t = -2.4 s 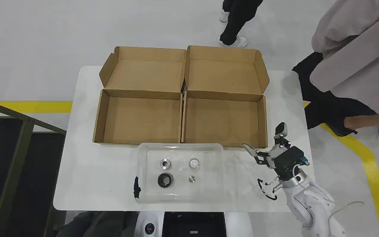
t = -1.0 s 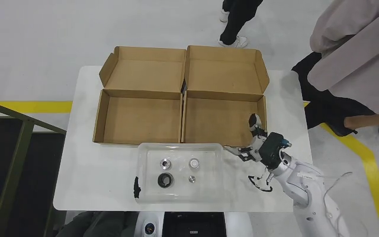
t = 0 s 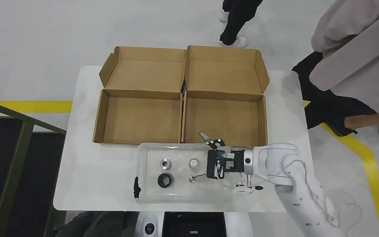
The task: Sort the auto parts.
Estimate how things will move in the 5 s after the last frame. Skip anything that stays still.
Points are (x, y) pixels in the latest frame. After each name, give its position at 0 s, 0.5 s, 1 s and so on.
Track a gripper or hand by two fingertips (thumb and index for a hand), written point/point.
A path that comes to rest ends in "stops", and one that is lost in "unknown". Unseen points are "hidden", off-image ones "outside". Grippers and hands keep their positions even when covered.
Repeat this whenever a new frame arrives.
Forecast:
small white bottle: (194, 164) (194, 164) (194, 164) (194, 164) (194, 164) (185, 163) (181, 149) (185, 132) (192, 118) (197, 107) (197, 109)
robot's right gripper: (196, 180)/(199, 135) (193, 192)/(190, 148) (194, 188)/(191, 153) (192, 174)/(191, 154) (190, 170)/(189, 158) (181, 172)/(179, 159) (174, 156)/(173, 141) (182, 131)/(183, 117) (193, 114)/(195, 102) (193, 110)/(196, 99) (193, 113)/(196, 103)

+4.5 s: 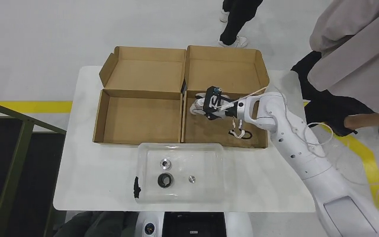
robot's right gripper: (193, 110)/(196, 99) (193, 113)/(196, 103) (190, 124)/(197, 90) (189, 143)/(194, 99) (193, 173)/(192, 125) (191, 199)/(185, 154) (192, 192)/(187, 151) (195, 192)/(189, 153) (194, 191)/(189, 160) (190, 185)/(188, 172) (184, 178)/(183, 174)

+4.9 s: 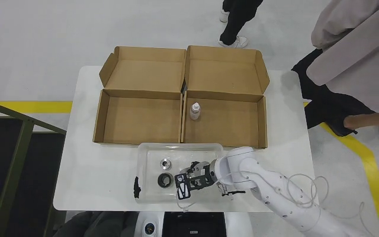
small silver metal plug: hidden hidden hidden (192, 139) (197, 129) (203, 121) (208, 117) hidden hidden hidden hidden
robot's right gripper: (185, 180)/(184, 175) (176, 172)/(175, 167) (180, 154)/(180, 149) (186, 141)/(186, 136) (192, 131)/(193, 125) (196, 123)/(197, 119) (203, 119)/(204, 114) (205, 120)/(206, 116) (205, 122)/(206, 116) (203, 125)/(205, 110) (201, 131)/(205, 112)

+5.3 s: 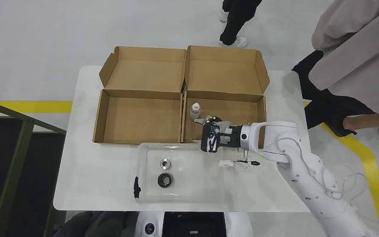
silver metal bushing: (166, 164) (166, 164) (166, 164) (166, 164) hidden hidden hidden hidden hidden (155, 145) (153, 133)
robot's right gripper: (193, 141)/(196, 120) (173, 169)/(171, 147) (166, 173)/(163, 155) (168, 171)/(165, 155) (167, 171)/(164, 156) (166, 172)/(163, 157) (165, 172)/(161, 158) (159, 171)/(157, 160) (152, 167)/(150, 154) (151, 154)/(150, 140) (149, 142)/(150, 128)

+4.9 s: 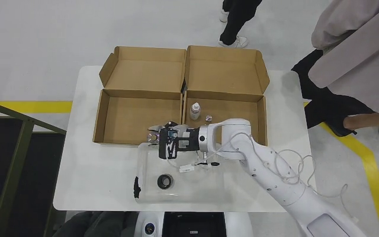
silver metal bushing: (153, 137) (156, 118) hidden hidden hidden hidden hidden (165, 113) stops
human hand: outside outside (72, 233)/(53, 236) (77, 228)/(56, 231) (80, 224)/(58, 228) (80, 226)/(57, 231) outside outside outside outside outside
robot's right gripper: (150, 145)/(150, 131) (152, 126)/(154, 113) (155, 118)/(156, 107) (161, 115)/(162, 104) (163, 116)/(163, 106) (163, 119)/(163, 107) (154, 119)/(154, 103) (147, 141)/(147, 122) (156, 160)/(155, 139) (160, 186)/(157, 165) (164, 192)/(160, 170)

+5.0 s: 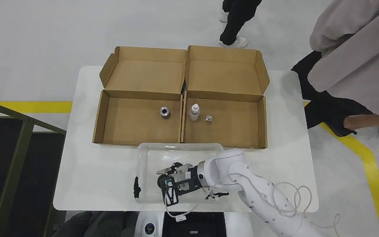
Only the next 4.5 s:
black ring: (165, 181) (165, 181) (165, 181) (162, 178) (158, 172) (158, 161) (158, 149) (157, 139) (156, 131) (155, 123)
robot's right gripper: (164, 192)/(160, 170) (167, 195)/(162, 168) (165, 194)/(160, 167) (160, 187)/(157, 171) (157, 181)/(154, 163) (157, 171)/(155, 153) (156, 159)/(155, 140) (156, 146)/(155, 126) (153, 136)/(153, 116) (154, 130)/(154, 113)

